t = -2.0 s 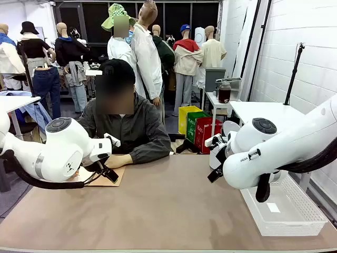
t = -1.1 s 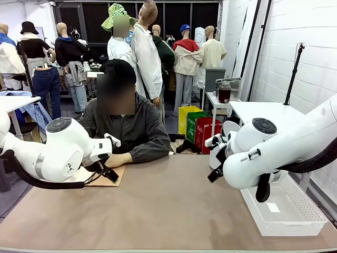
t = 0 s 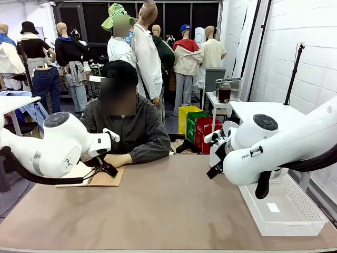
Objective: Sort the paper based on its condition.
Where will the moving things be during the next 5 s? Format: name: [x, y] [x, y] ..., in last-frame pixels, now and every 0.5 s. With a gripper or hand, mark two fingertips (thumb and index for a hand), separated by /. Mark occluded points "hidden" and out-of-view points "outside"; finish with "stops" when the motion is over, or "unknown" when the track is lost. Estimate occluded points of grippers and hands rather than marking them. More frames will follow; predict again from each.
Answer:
orange pencil: hidden [65, 160] [66, 162] [68, 164] [69, 166] stops
hand on the left: [75, 166]/[73, 170] [76, 168]/[74, 172] [78, 170]/[76, 173] [80, 172]/[78, 175] [82, 173]/[80, 176] stops
hand on the right: [98, 158]/[92, 166] [98, 158]/[92, 166] [98, 158]/[92, 166] [98, 159]/[92, 167] [97, 161]/[90, 173] [94, 162]/[86, 177] stops
robot's left gripper: [116, 178]/[101, 168] [110, 156]/[94, 147] [108, 141]/[92, 132] [107, 135]/[91, 125] [104, 133]/[88, 122] [108, 132]/[96, 123] stops
robot's right gripper: [224, 168]/[210, 178] [224, 145]/[208, 154] [226, 123]/[210, 132] [227, 126]/[211, 134] [224, 124]/[209, 132] [220, 122]/[207, 129] stops

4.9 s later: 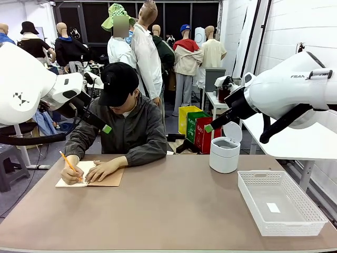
hand on the left: [82, 175]/[80, 178] [81, 174]/[79, 178] [81, 174]/[79, 178] [80, 175]/[78, 178] [79, 175]/[77, 178] [78, 175]/[76, 178] stops

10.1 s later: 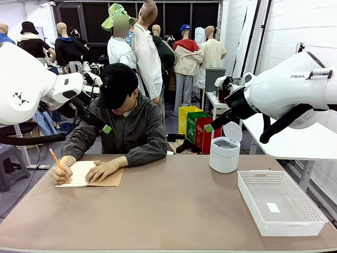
orange pencil: [60, 166] [56, 167] [58, 166] [58, 166] [57, 166] [56, 166] [55, 166] stops
hand on the left: [71, 176]/[67, 179] [63, 174]/[63, 180] [66, 175]/[65, 179] [67, 175]/[65, 179] [66, 175]/[64, 179] [65, 175]/[63, 179] [64, 175]/[62, 179] stops

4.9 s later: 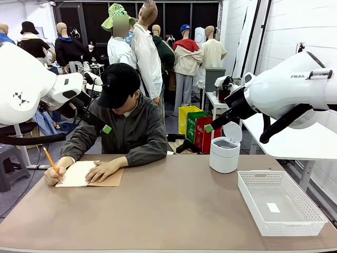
orange pencil: [53, 166] [53, 165] [51, 165] [52, 165] [60, 165] [81, 160] [111, 164] [132, 172] [137, 175] stops
hand on the left: [62, 175]/[60, 179] [62, 174]/[59, 179] [60, 175]/[57, 179] [58, 176]/[55, 178] [60, 174]/[58, 174] [79, 162]/[82, 165] [86, 167]/[83, 172] [86, 176]/[79, 184] [86, 177]/[79, 187] [87, 177]/[79, 185] [87, 172]/[83, 182]
hand on the right: [94, 162]/[85, 178] [94, 162]/[85, 178] [94, 162]/[85, 178] [94, 162]/[85, 178] [95, 161]/[87, 175] [99, 155]/[94, 164] [114, 160]/[114, 166] [129, 171]/[133, 177] [115, 168]/[116, 175] [102, 165]/[98, 174] [100, 167]/[96, 177]

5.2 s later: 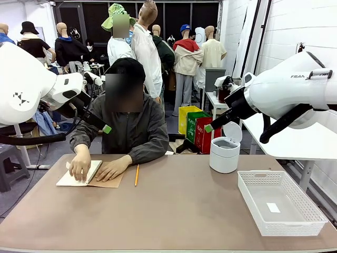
white sheet of paper: [82, 170] [85, 168] [91, 160] [92, 152] [93, 143] [94, 152] [95, 153] [97, 153] [94, 156] [97, 156] [105, 153]
hand on the left: [87, 170]/[84, 181] [94, 166]/[90, 176] [107, 155]/[107, 163] [97, 149]/[96, 155] [88, 142]/[86, 147] [88, 151]/[84, 155] [89, 152]/[84, 156] [89, 152]/[85, 156] [93, 148]/[91, 154] [104, 146]/[99, 153] [103, 149]/[101, 155]
hand on the right: [101, 167]/[96, 177] [101, 167]/[96, 177] [101, 167]/[96, 177] [101, 167]/[96, 177] [101, 168]/[96, 177] [101, 168]/[96, 177] [103, 164]/[98, 173] [105, 158]/[100, 166] [106, 156]/[98, 162] [106, 155]/[99, 161] [104, 148]/[103, 154]

